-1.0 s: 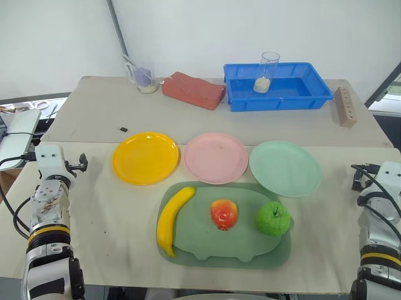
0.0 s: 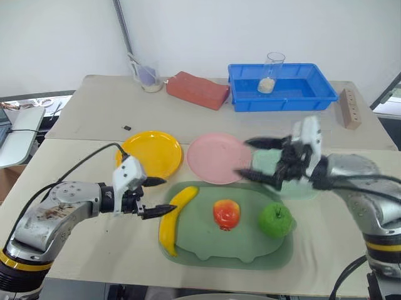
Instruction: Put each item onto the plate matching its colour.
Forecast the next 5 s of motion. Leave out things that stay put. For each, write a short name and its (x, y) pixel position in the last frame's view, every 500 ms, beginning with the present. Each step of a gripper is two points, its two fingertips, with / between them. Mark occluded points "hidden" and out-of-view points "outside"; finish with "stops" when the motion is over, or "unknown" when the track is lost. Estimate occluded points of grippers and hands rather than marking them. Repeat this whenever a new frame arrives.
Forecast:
yellow banana: (170, 218) (171, 218) (175, 219) (175, 219) (175, 218) (169, 200) (142, 146) (142, 158) stops
red and yellow pomegranate: (226, 214) (227, 218) (232, 237) (228, 248) (225, 250) (225, 250) (225, 250) (225, 250) (225, 250) (226, 250) (230, 248)
left gripper: (167, 181)/(177, 207) (176, 197)/(184, 218) (180, 201)/(182, 206) (180, 195)/(183, 210) (181, 200)/(187, 226) (173, 190)/(178, 201) (138, 135)/(151, 144) (142, 136)/(158, 153) (189, 170)/(187, 201) (223, 226)/(203, 260) (229, 229)/(214, 256)
right gripper: (244, 142)/(234, 171) (220, 179)/(219, 215) (216, 169)/(213, 204) (217, 167)/(215, 202) (220, 175)/(220, 210) (219, 171)/(218, 207) (212, 139)/(202, 171) (213, 141)/(203, 171) (228, 171)/(225, 206) (260, 203)/(262, 244) (258, 205)/(260, 248)

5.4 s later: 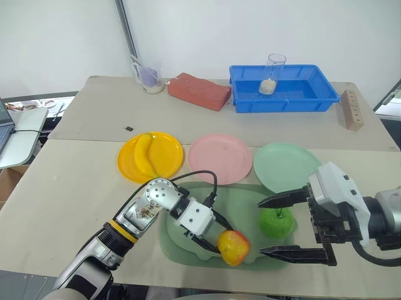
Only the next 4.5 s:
red and yellow pomegranate: (234, 247) (214, 207) (210, 156) (209, 146) (205, 146) (201, 145) stops
green apple: (276, 220) (276, 220) (276, 220) (276, 220) (276, 220) (276, 220) (274, 202) (279, 163) (281, 160) (283, 157)
left gripper: (234, 232)/(223, 253) (211, 192)/(205, 214) (202, 147)/(207, 165) (205, 149)/(208, 170) (208, 165)/(203, 193) (212, 180)/(199, 216) (215, 167)/(206, 203) (220, 137)/(223, 171) (192, 120)/(204, 146) (164, 103)/(184, 121)
right gripper: (257, 206)/(259, 251) (258, 193)/(256, 234) (252, 152)/(241, 184) (258, 150)/(245, 181) (271, 176)/(262, 207) (285, 202)/(279, 232) (285, 190)/(277, 214) (294, 158)/(278, 171) (316, 142)/(294, 154) (338, 127)/(311, 137)

